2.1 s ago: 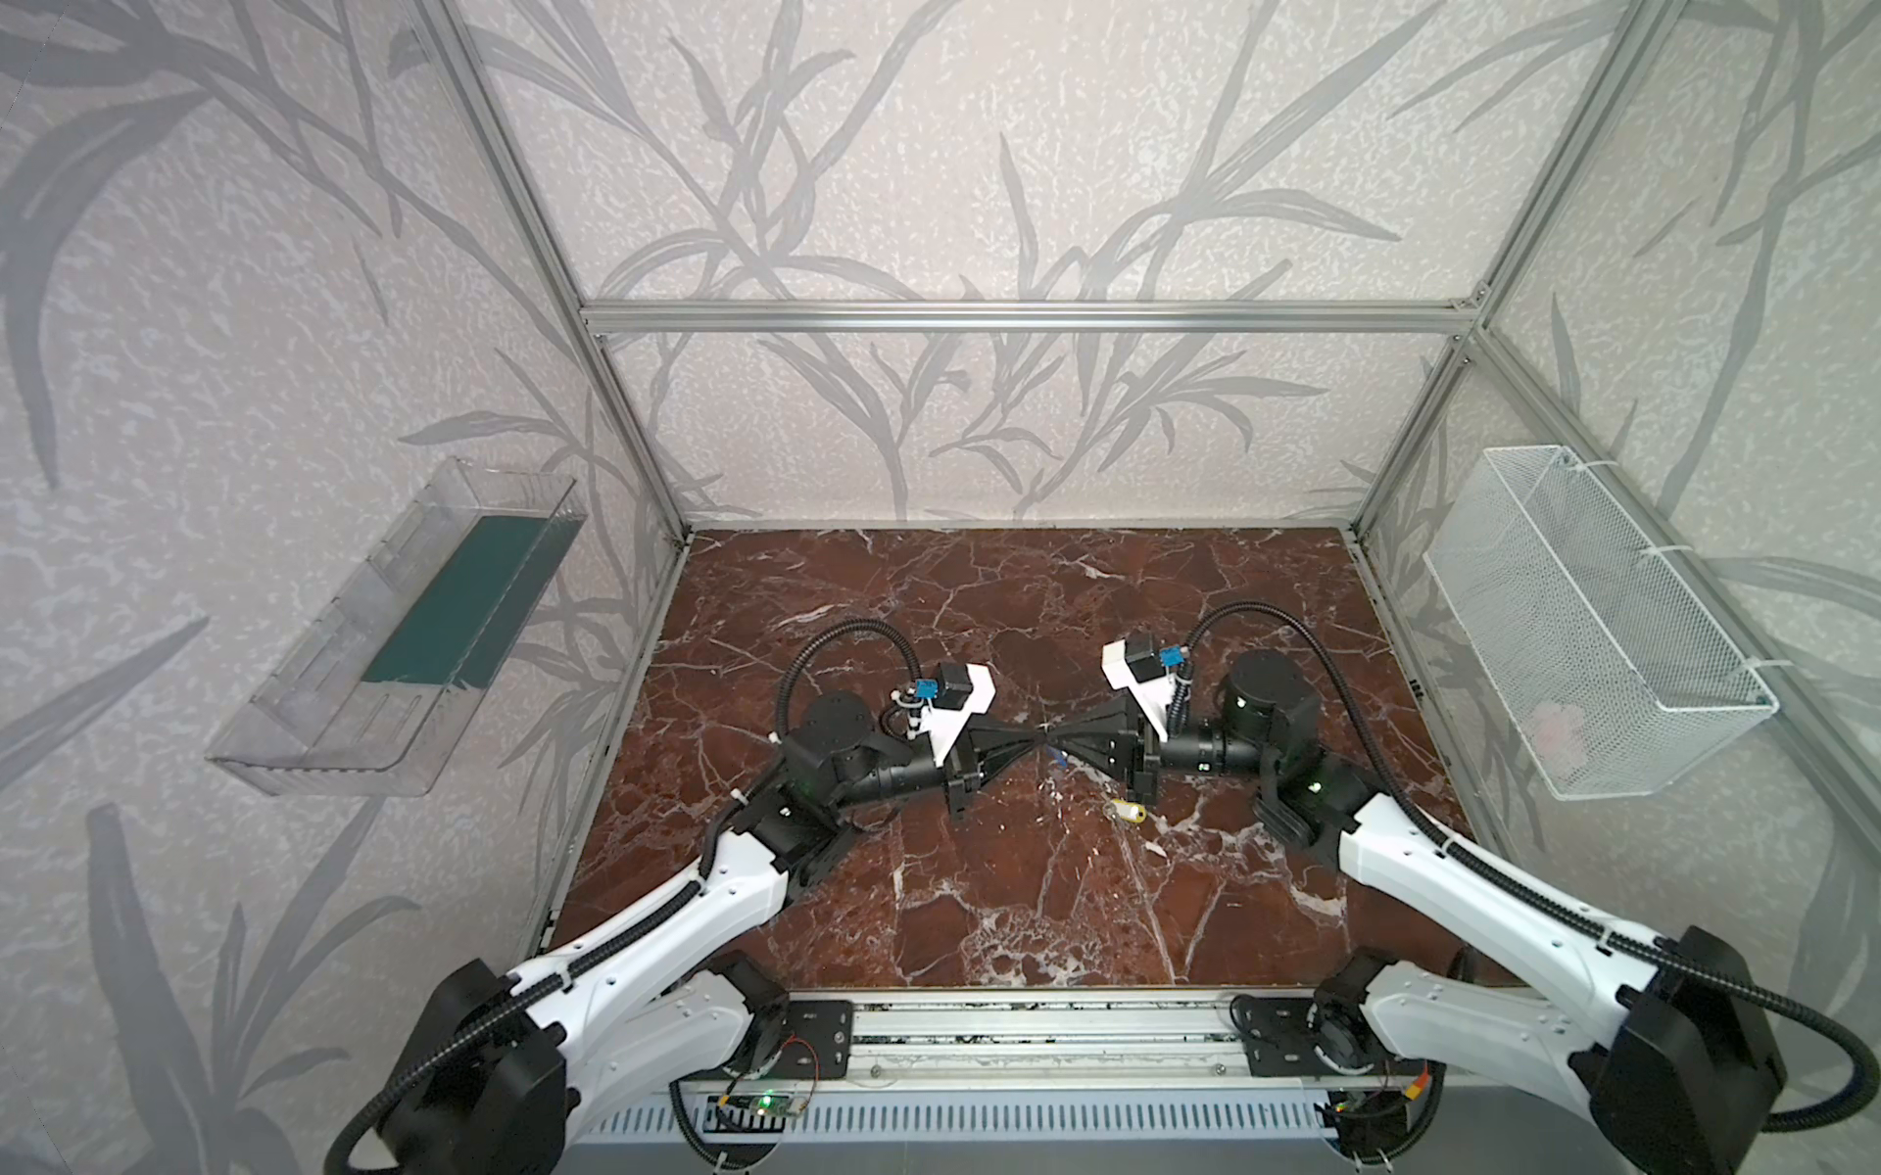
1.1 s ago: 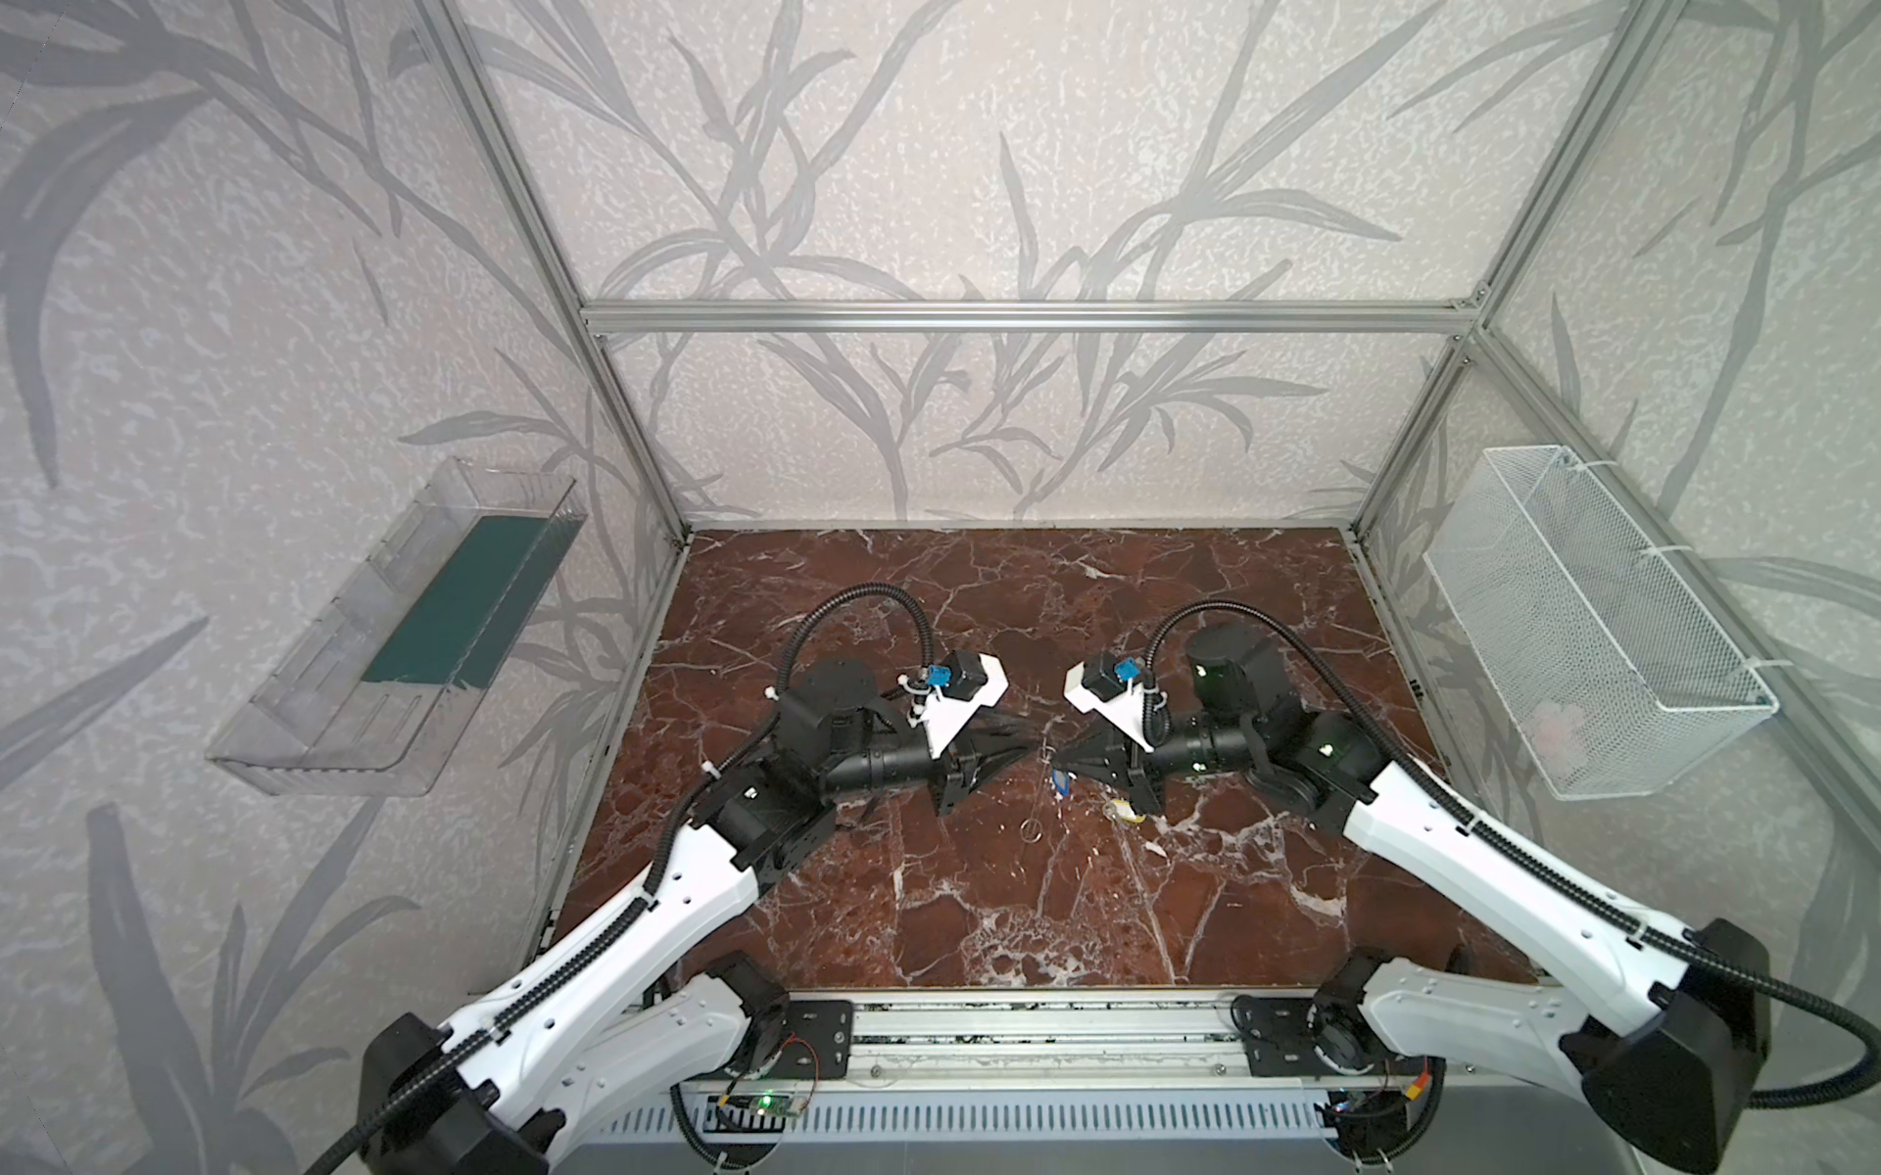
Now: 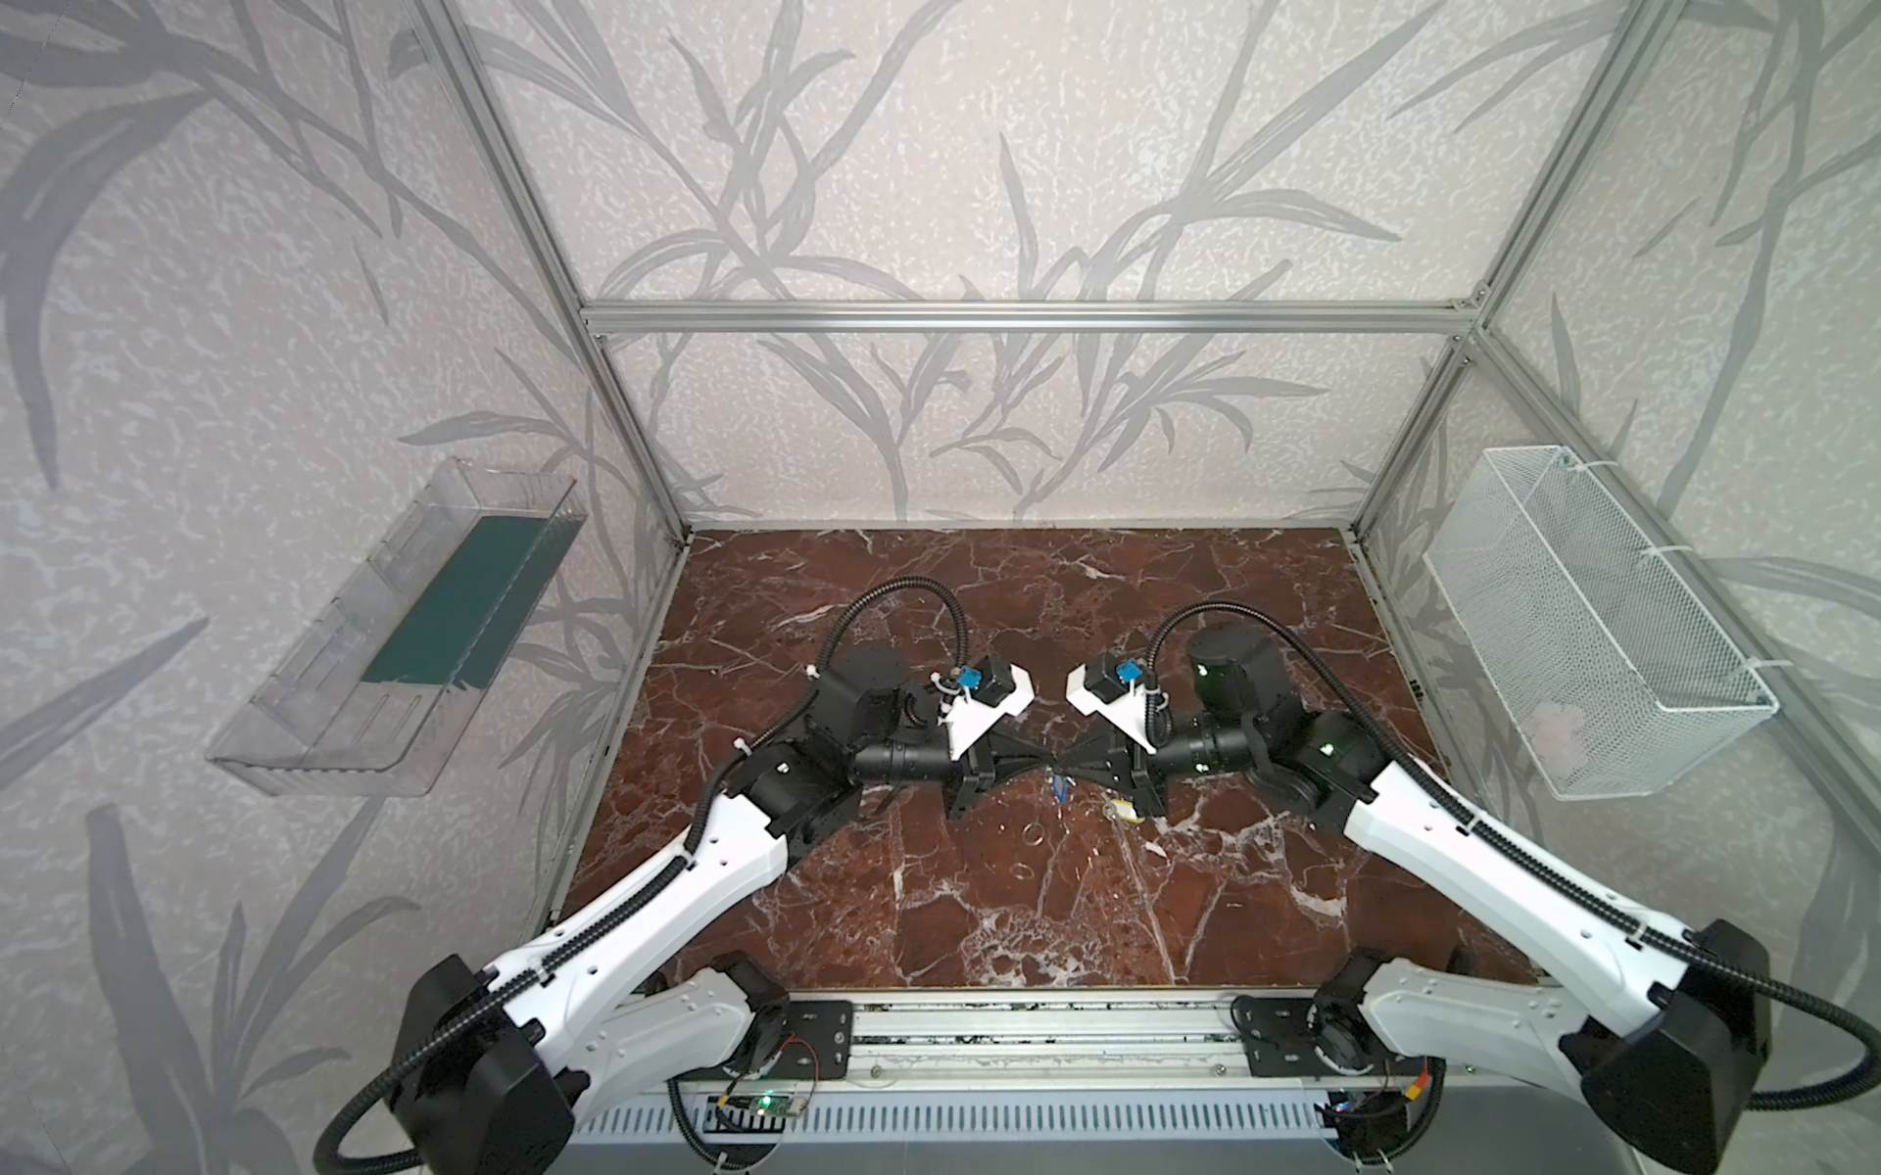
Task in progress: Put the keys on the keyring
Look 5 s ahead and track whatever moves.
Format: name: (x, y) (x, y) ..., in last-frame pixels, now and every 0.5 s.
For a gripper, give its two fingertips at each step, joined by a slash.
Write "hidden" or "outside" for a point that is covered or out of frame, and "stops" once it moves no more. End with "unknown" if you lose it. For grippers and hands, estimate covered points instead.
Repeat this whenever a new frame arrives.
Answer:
key with blue tag: (1061, 784) (1061, 781) (1049, 746) (1053, 754) (1062, 760) (1070, 764) (1070, 770) (1061, 770) (1059, 791) stops
left gripper: (1049, 752)/(1049, 761) (1049, 749)/(1049, 758) (1052, 720)/(1052, 728) (1053, 712)/(1053, 720) (1056, 719)/(1056, 728) (1058, 726)/(1058, 734) (1061, 726)/(1061, 734) (1043, 726)/(1046, 740) (1039, 755)/(1040, 770) (1044, 770)/(1044, 784) (1048, 770)/(1048, 782)

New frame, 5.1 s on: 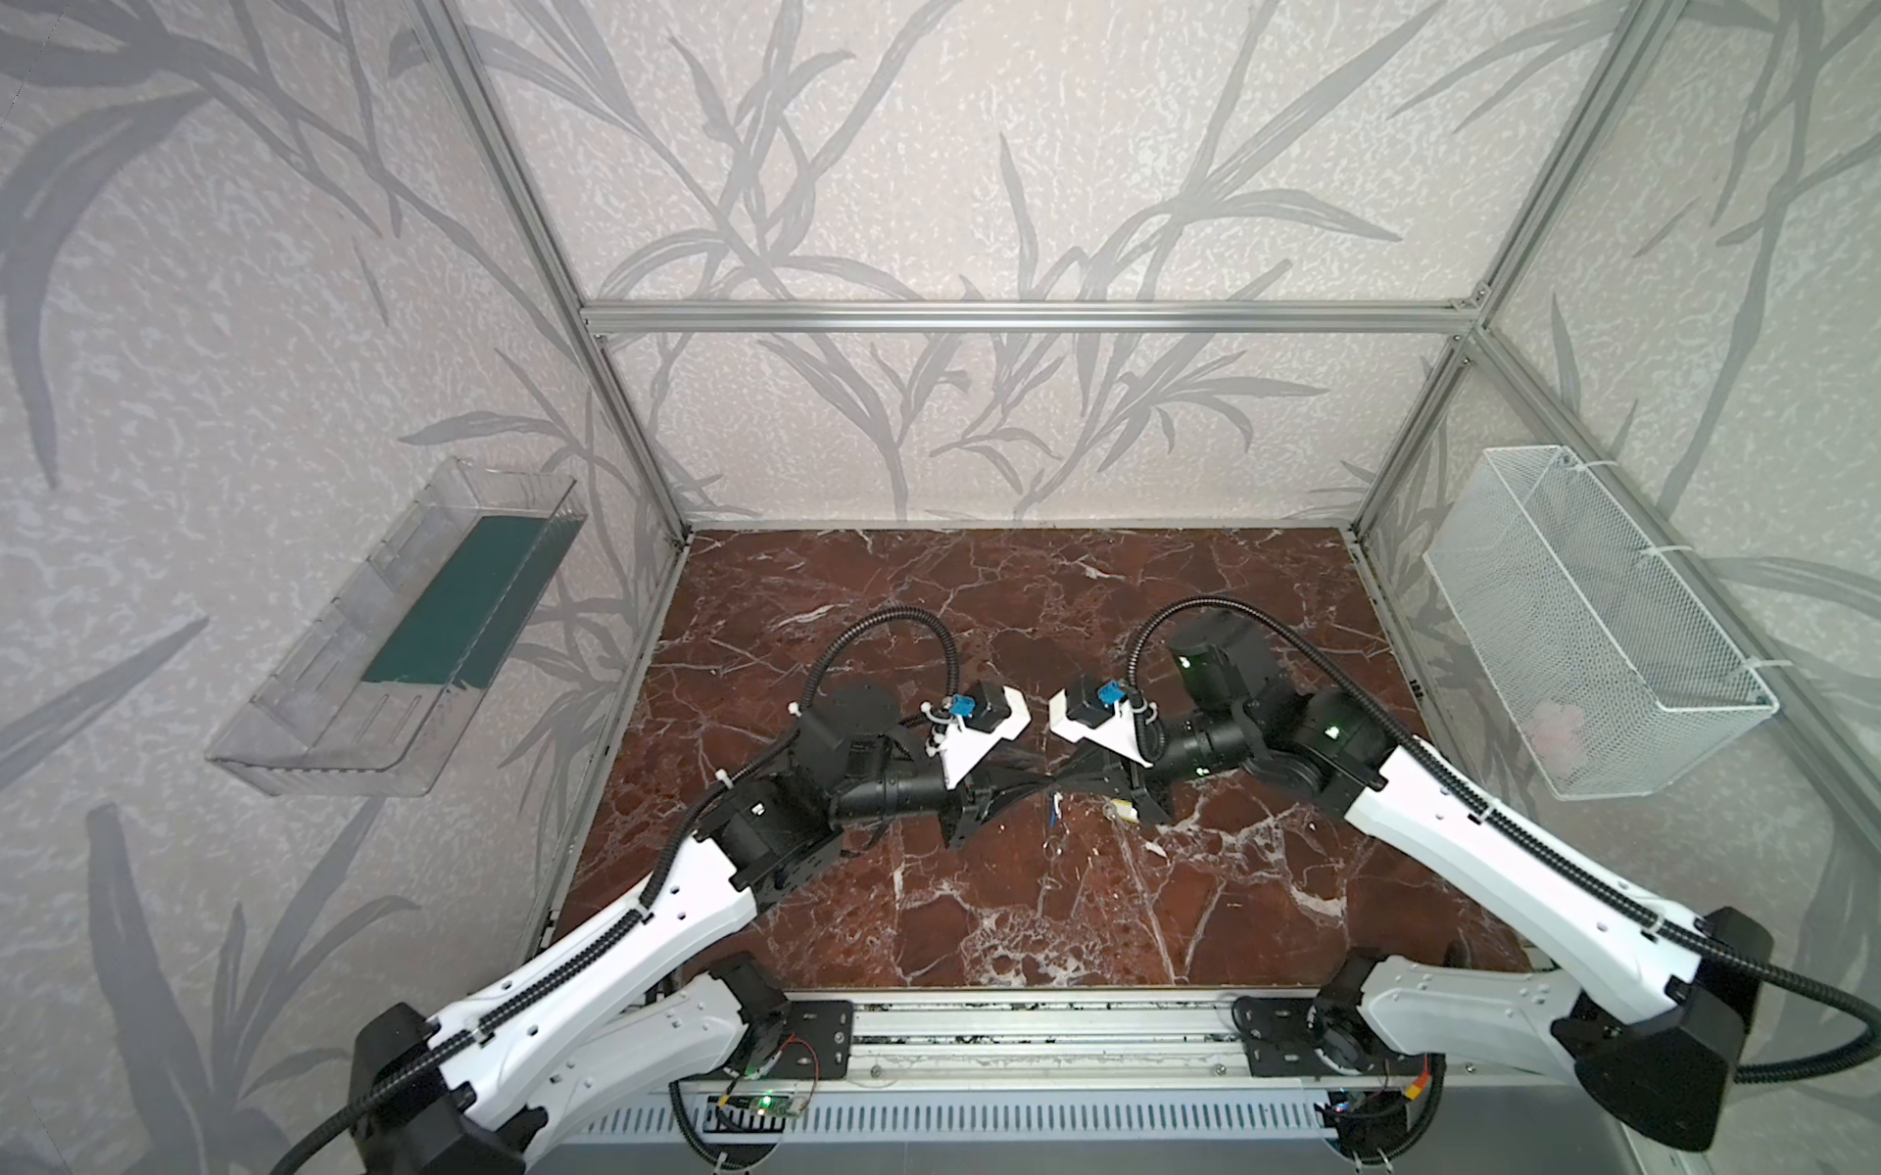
key with blue tag: (1058, 802) (1061, 802) (1064, 802) (1059, 787) (1054, 774) (1048, 767) (1035, 761) (1032, 758) (1061, 758) stops
metal keyring with chain: (1049, 817) (1052, 817) (1055, 817) (1053, 802) (1052, 788) stops
left gripper: (1049, 770)/(1049, 781) (1055, 770)/(1055, 778) (1055, 770)/(1055, 778) (1049, 755)/(1049, 764) (1044, 740)/(1044, 749) (1049, 724)/(1049, 733) stops
right gripper: (1052, 770)/(1052, 778) (1055, 770)/(1055, 778) (1061, 770)/(1061, 778) (1064, 760)/(1064, 770) (1066, 750)/(1065, 762) (1060, 740)/(1058, 751) (1049, 734)/(1046, 746) (1052, 737)/(1049, 761) (1064, 731)/(1064, 746) (1066, 727)/(1066, 741) (1069, 749)/(1067, 764)

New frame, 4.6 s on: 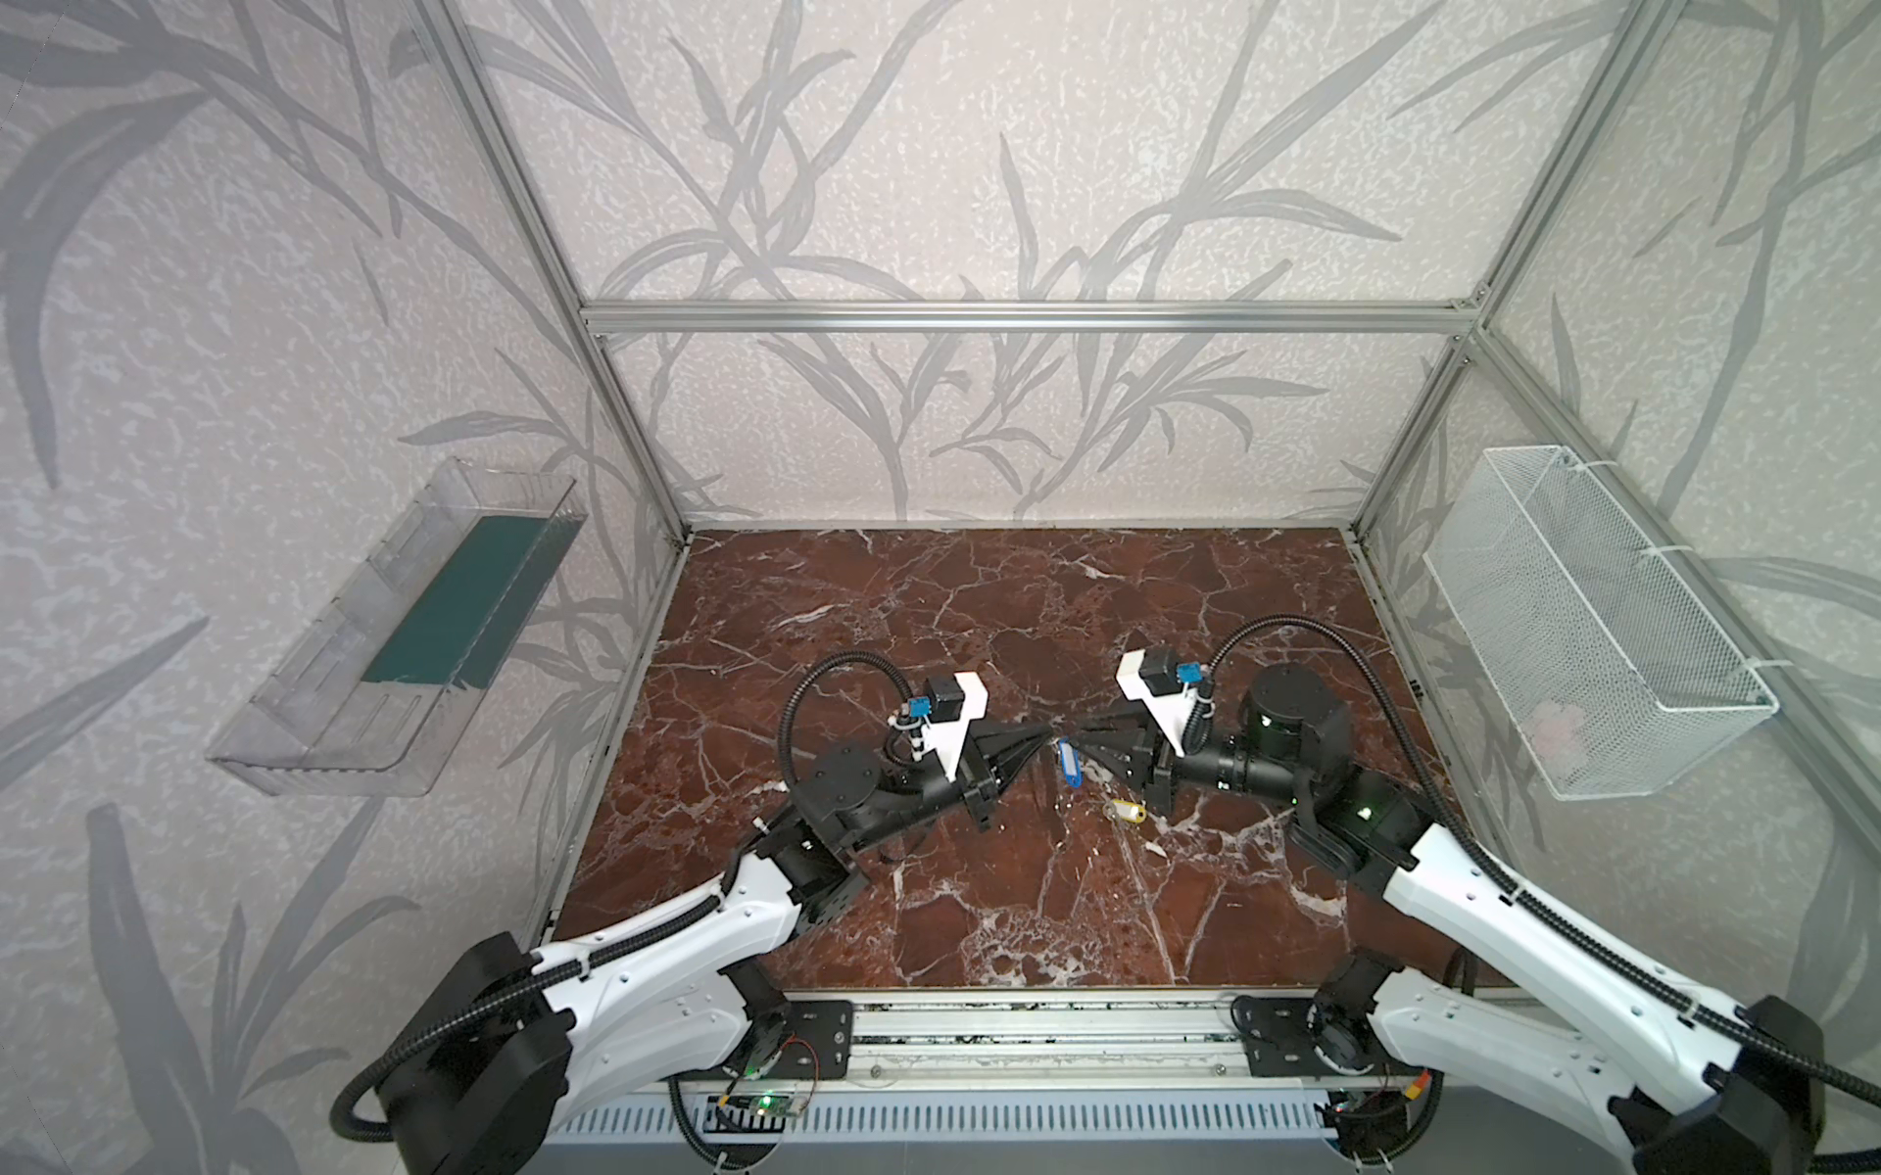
key with blue tag: (1067, 761) (1055, 764) (1055, 770) (1061, 779) (1061, 780) (1061, 779) (1063, 776) (1059, 797) stops
metal keyring with chain: (1055, 778) (1052, 778) (1049, 787) (1054, 789) (1054, 790) (1053, 790) (1054, 785) (1050, 808) stops
left gripper: (1052, 723)/(1052, 731) (1049, 726)/(1049, 734) (1052, 737)/(1052, 746) (1054, 742)/(1054, 751) (1055, 743)/(1055, 752) (1055, 743)/(1055, 752) (1003, 720)/(1015, 736) (1026, 751)/(1031, 767) (1043, 766)/(1044, 777) stops
right gripper: (1067, 726)/(1067, 740) (1070, 755)/(1067, 770) (1064, 734)/(1064, 746) (1063, 744)/(1063, 756) (1063, 746)/(1063, 758) (1061, 746)/(1061, 758) (1059, 744)/(1059, 753) (1051, 762)/(1051, 771) stops

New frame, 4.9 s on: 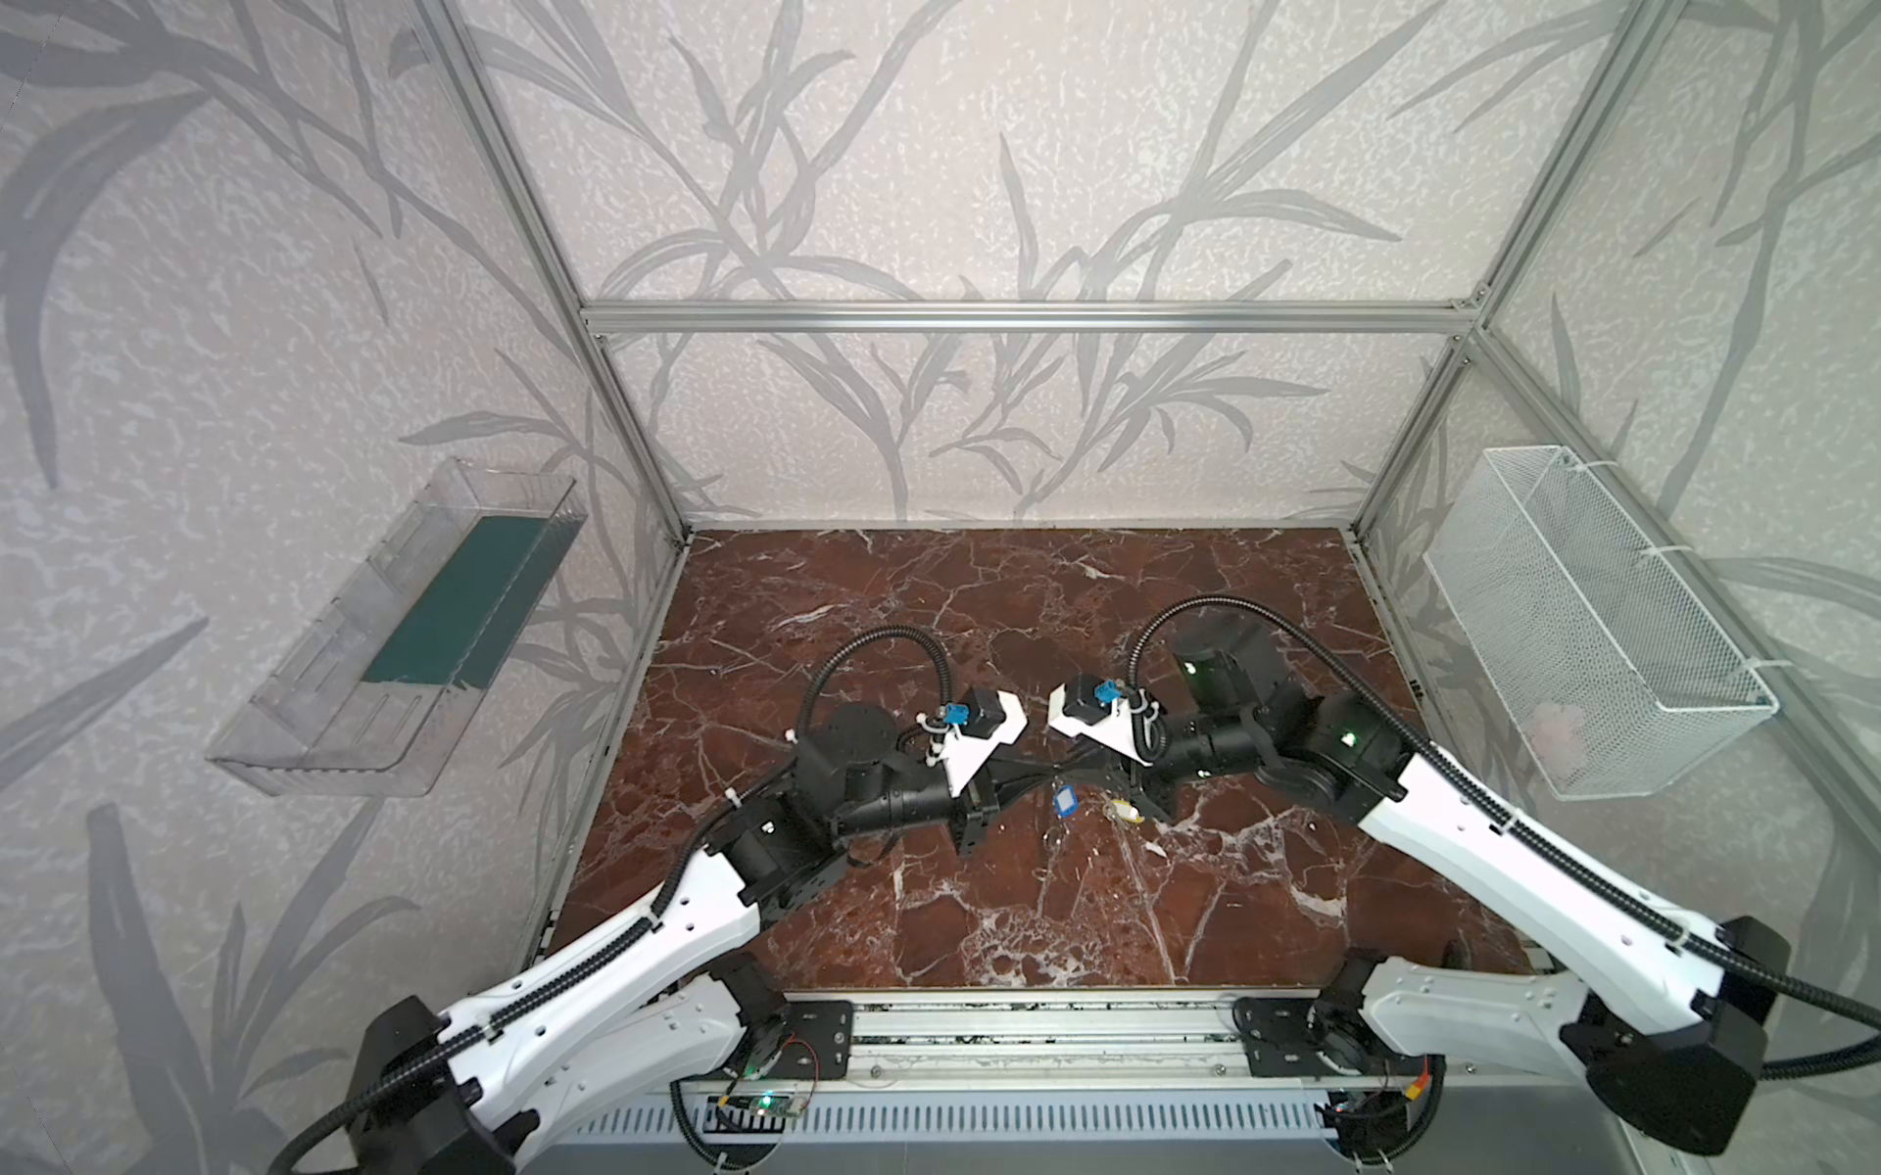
key with blue tag: (1064, 799) (1048, 778) (1027, 773) (1030, 767) (1038, 763) (1038, 774) (1042, 781) (1049, 783) (1049, 792) stops

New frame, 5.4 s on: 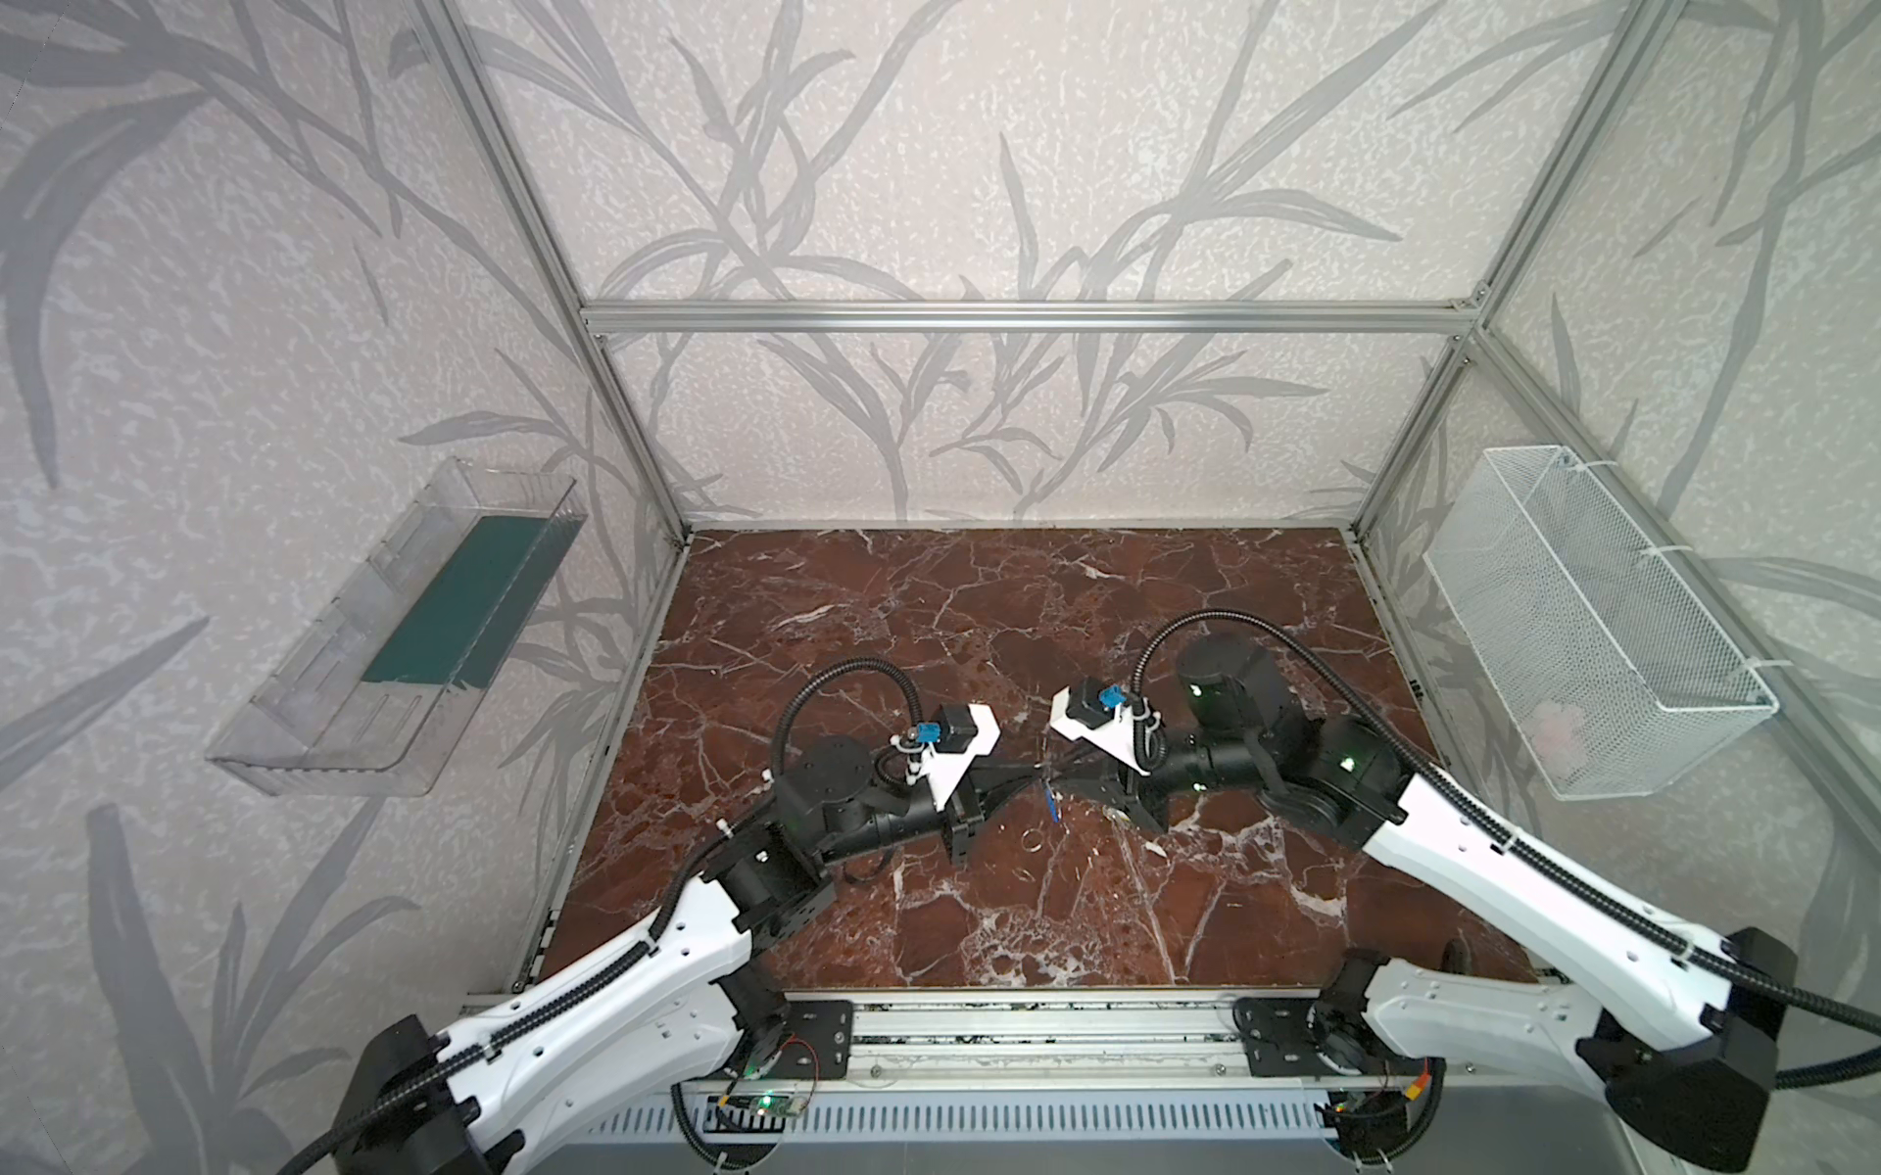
key with blue tag: (1052, 802) (1046, 787) (1023, 796) (1012, 765) (988, 735) (987, 729) stops
metal keyring with chain: (1043, 811) (1040, 799) (1032, 802) (1006, 776) (979, 762) stops
left gripper: (1040, 764)/(1040, 775) (1038, 752)/(1038, 761) (1035, 752)/(1035, 761) (1011, 729)/(1014, 737) (977, 703)/(983, 709) (975, 697)/(981, 705) stops
right gripper: (1046, 767)/(1046, 778) (1049, 758)/(1049, 770) (1035, 761)/(1035, 773) (1055, 774)/(1048, 793) (1045, 796)/(1036, 824) (1015, 802)/(1006, 831) (993, 790)/(988, 822) (987, 788)/(983, 818) (979, 795)/(978, 811) stops

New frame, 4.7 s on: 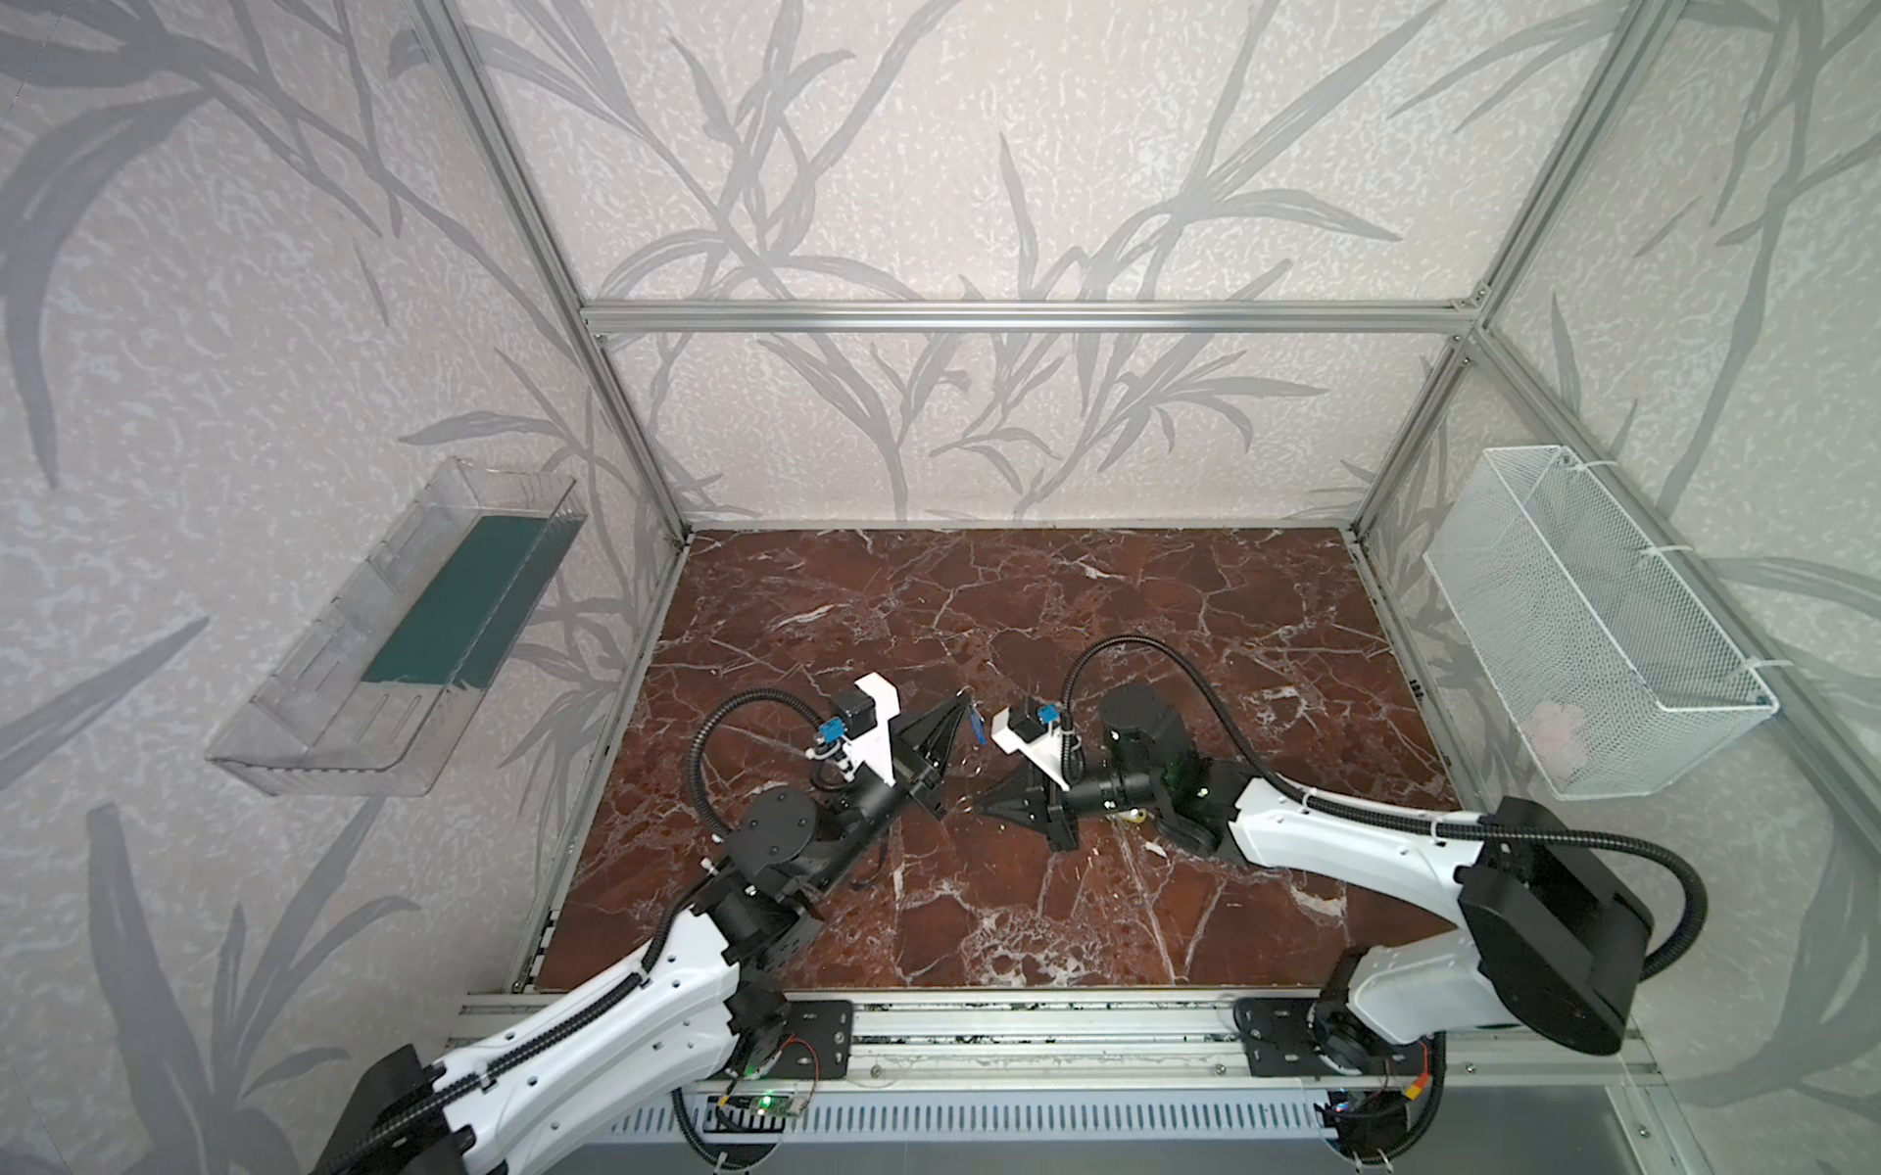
key with blue tag: (979, 723) (978, 723) (974, 723) (963, 724) (954, 711) (958, 719) (1007, 848) (1036, 863) (1010, 877) (994, 906) (1032, 894)
metal keyring with chain: (970, 752) (969, 752) (966, 752) (963, 753) (980, 736) (1001, 721) (1019, 774) (1025, 798) (1012, 810) stops
left gripper: (964, 690)/(970, 699) (964, 690)/(969, 699) (959, 691)/(965, 700) (942, 699)/(948, 705) (929, 699)/(935, 707) (934, 710)/(940, 716) (929, 722)/(946, 733) (978, 747)/(990, 762) (993, 760)/(1002, 775) (1001, 768)/(1006, 781) (1005, 772)/(1008, 781)
right gripper: (976, 799)/(976, 808) (972, 796)/(972, 808) (968, 798)/(968, 807) (976, 788)/(976, 800) (1004, 753)/(1004, 762) (1024, 716)/(1024, 728) (1023, 730)/(1023, 739) (1017, 759)/(1017, 768) stops

